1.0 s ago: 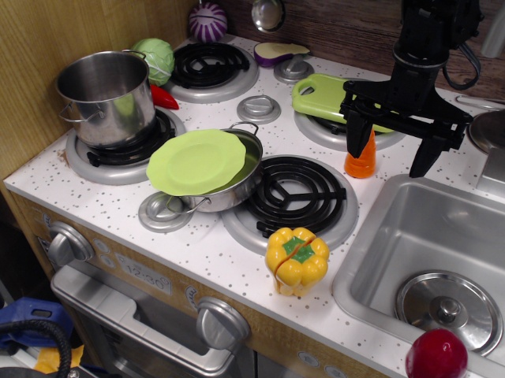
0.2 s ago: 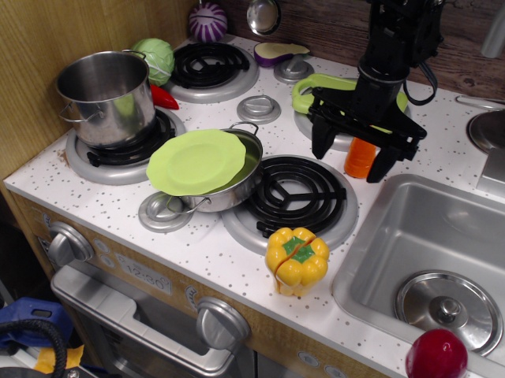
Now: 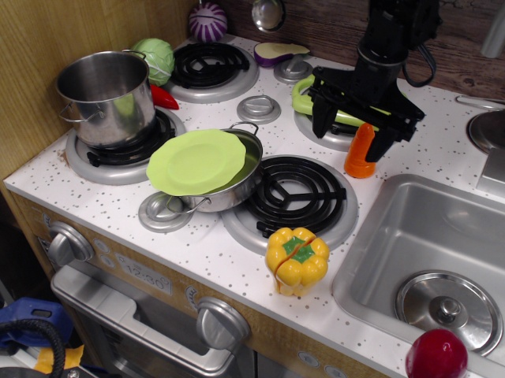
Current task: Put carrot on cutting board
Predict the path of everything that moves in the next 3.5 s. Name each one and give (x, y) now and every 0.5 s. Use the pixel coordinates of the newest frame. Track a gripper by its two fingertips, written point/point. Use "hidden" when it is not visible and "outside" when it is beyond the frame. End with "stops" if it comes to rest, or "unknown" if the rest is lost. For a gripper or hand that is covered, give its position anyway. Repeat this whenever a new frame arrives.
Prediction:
orange toy carrot: (361, 153) (361, 153) (361, 153) (350, 148) (350, 104) (340, 83) (335, 83) (338, 80)
black robot gripper: (319, 137)/(371, 161) (324, 140)/(373, 163) (333, 151)/(378, 171) (328, 150)/(362, 166) (330, 106)/(361, 122) (323, 86)/(350, 102) (318, 85)/(344, 102) (316, 83)/(355, 103)

